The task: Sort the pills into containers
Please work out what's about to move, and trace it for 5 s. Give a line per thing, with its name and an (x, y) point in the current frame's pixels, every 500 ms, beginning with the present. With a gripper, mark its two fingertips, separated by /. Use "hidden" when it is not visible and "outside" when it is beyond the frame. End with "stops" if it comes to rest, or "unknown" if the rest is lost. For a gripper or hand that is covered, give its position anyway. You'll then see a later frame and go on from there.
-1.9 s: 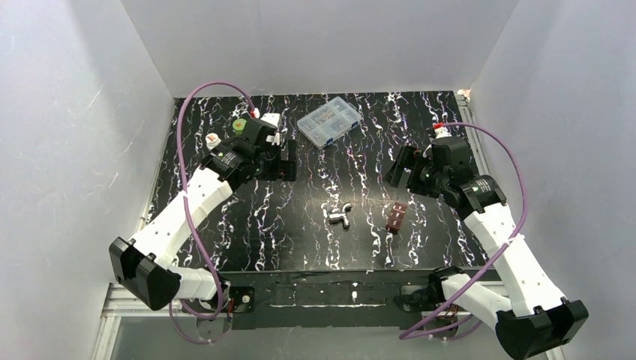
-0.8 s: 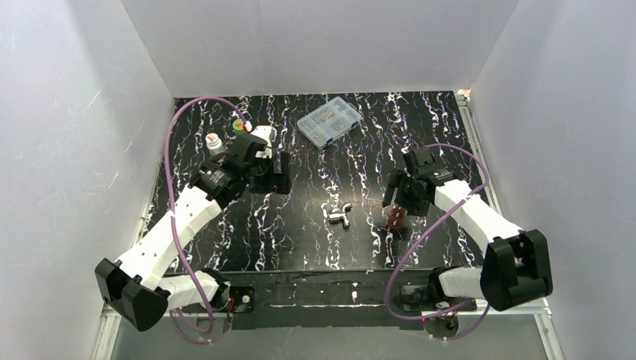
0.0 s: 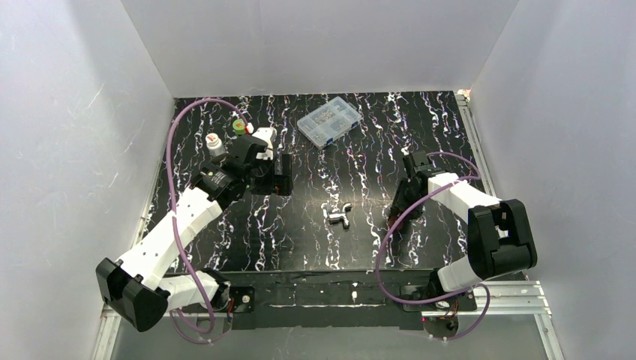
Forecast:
dark red pill box: (396, 217) (363, 196) (316, 197) (312, 203) hidden hidden (313, 201) (309, 189) (303, 167) (298, 167) (297, 171)
left gripper: (288, 192)/(287, 157) (298, 198)/(293, 165) (286, 212)/(281, 181) (284, 215)/(279, 184) (307, 218)/(306, 192) (321, 218)/(322, 194) (311, 206)/(306, 177) (303, 187)/(289, 168) (305, 181)/(298, 172) stops
right gripper: (390, 214)/(404, 219) (357, 191)/(371, 195) (309, 192)/(324, 196) (302, 197)/(323, 202) (311, 199)/(330, 203) (316, 199)/(333, 203) (311, 195)/(325, 198) (304, 183)/(315, 187) (296, 164)/(302, 168) stops

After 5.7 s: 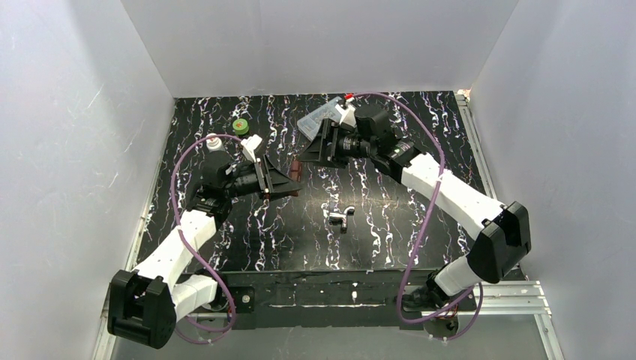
dark red pill box: (296, 177) (296, 176) (295, 175) (294, 170) (295, 167) (297, 168) (296, 165) (298, 161) (299, 160) (302, 162) (312, 168)
left gripper: (301, 189)/(299, 183) (301, 187)/(299, 181) (301, 185)/(299, 179) (301, 180)/(300, 174) (301, 178)/(300, 172) (302, 179)/(300, 173) (302, 175)/(301, 168) (301, 173)/(300, 165) (300, 172)/(301, 164) (299, 175)/(302, 166) (296, 185)/(304, 171)
right gripper: (297, 157)/(307, 163) (295, 159)/(303, 165) (292, 161)/(299, 166) (294, 154)/(299, 158) (293, 149)/(299, 154) (292, 148)/(300, 155) (291, 146)/(299, 152) (298, 143)/(305, 149) (309, 145)/(314, 151) (314, 151)/(319, 155) (321, 154)/(326, 159)

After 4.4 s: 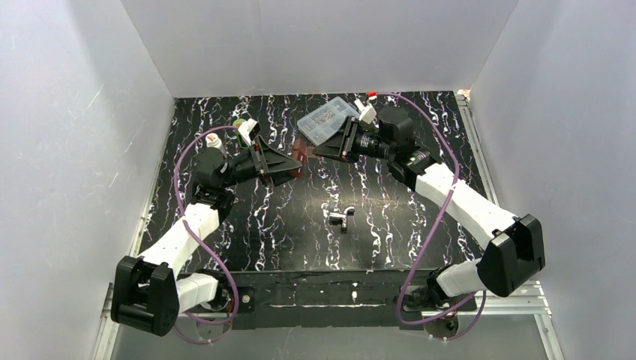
dark red pill box: (299, 160) (309, 166) (317, 184) (318, 198) (313, 204) stops
left gripper: (300, 172)/(301, 164) (297, 182)/(303, 170) (288, 193)/(302, 182) (283, 199)/(300, 190) (281, 200)/(298, 192) (272, 190)/(290, 181) (234, 146)/(254, 136) (206, 145)/(226, 134) (204, 148)/(224, 136) (203, 148)/(223, 137) (206, 153)/(222, 142)
right gripper: (312, 150)/(317, 154) (319, 153)/(324, 158) (325, 167)/(331, 170) (325, 179)/(333, 182) (319, 186)/(332, 191) (312, 182)/(344, 189) (317, 171)/(350, 177) (319, 173)/(352, 179) stops

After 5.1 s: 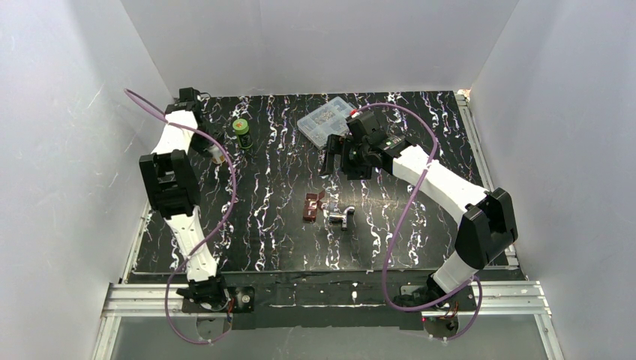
white pill bottle with orange label: (216, 151) (246, 183) (272, 214) (273, 217) (273, 214) (273, 214) (273, 214) (274, 215) (278, 213) (307, 198) (342, 181)
left gripper: (207, 154)/(222, 144) (236, 182)/(253, 174) (261, 213)/(282, 206) (256, 214)/(287, 203) (232, 197)/(263, 177) (217, 196)/(245, 171) (206, 196)/(231, 167) (207, 198)/(232, 169) (211, 202)/(238, 172) (258, 206)/(266, 179) (320, 211)/(301, 187)
right gripper: (322, 175)/(355, 180) (324, 179)/(357, 184) (326, 184)/(359, 187) (321, 189)/(354, 191) (310, 190)/(342, 190) (281, 202)/(312, 197) (259, 210)/(289, 203) (260, 209)/(286, 205) (267, 212)/(287, 205) (298, 198)/(316, 192) (335, 179)/(351, 177)

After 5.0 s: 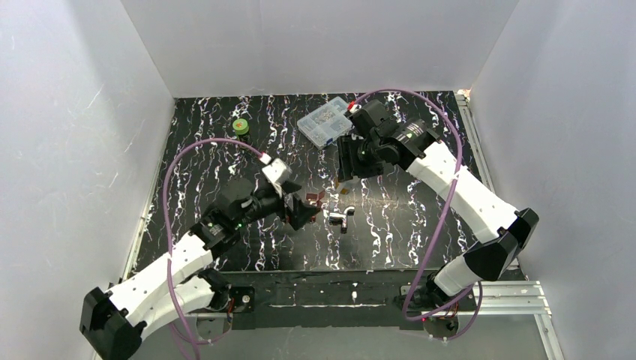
white pill bottle with orange label: (343, 180) (331, 191) (328, 190) (328, 191) (322, 193) (313, 195) (311, 195) (305, 190) (306, 181) stops
left gripper: (319, 211)/(300, 187) (333, 213)/(317, 186) (335, 205)/(318, 189) (333, 205)/(317, 192) (327, 208)/(311, 195) (319, 210)/(303, 197) (317, 210)/(300, 198) (311, 206)/(293, 194) (314, 198)/(294, 186) stops
right gripper: (336, 178)/(352, 176) (325, 186)/(342, 187) (322, 185)/(340, 185) (316, 183)/(341, 182) (315, 182)/(337, 181) (317, 182)/(331, 182) (315, 181)/(328, 182) (327, 170)/(334, 174) (322, 170)/(328, 174) (315, 166)/(326, 171) (309, 160)/(325, 166)

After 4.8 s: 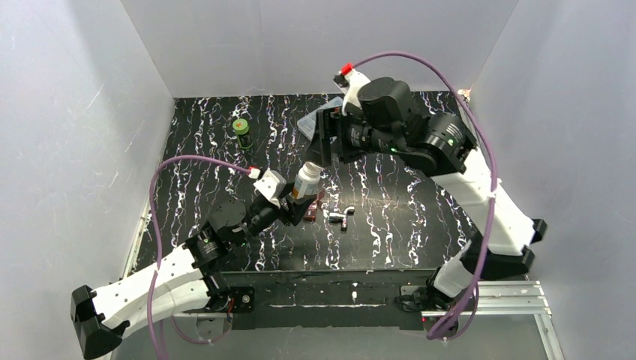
white pill bottle with orange label: (306, 181) (307, 183) (305, 178) (301, 176) (300, 171) (304, 165) (308, 161) (311, 163) (314, 165) (317, 170) (318, 180)
left gripper: (315, 197)/(294, 185) (315, 199)/(295, 187) (314, 195)/(293, 182) (312, 190)/(289, 180) (312, 185)/(288, 175) (316, 181)/(292, 169) (317, 178)/(294, 167) (306, 181)/(285, 167) (295, 183)/(276, 168) (292, 179)/(278, 165) (305, 165)/(301, 159)
right gripper: (306, 158)/(324, 166) (316, 163)/(326, 166) (327, 157)/(334, 161) (318, 154)/(324, 159) (312, 152)/(319, 158) (314, 154)/(324, 156) (313, 166)/(330, 151) (311, 169)/(330, 154) (309, 171)/(329, 157) (308, 178)/(330, 164) (310, 189)/(332, 173)

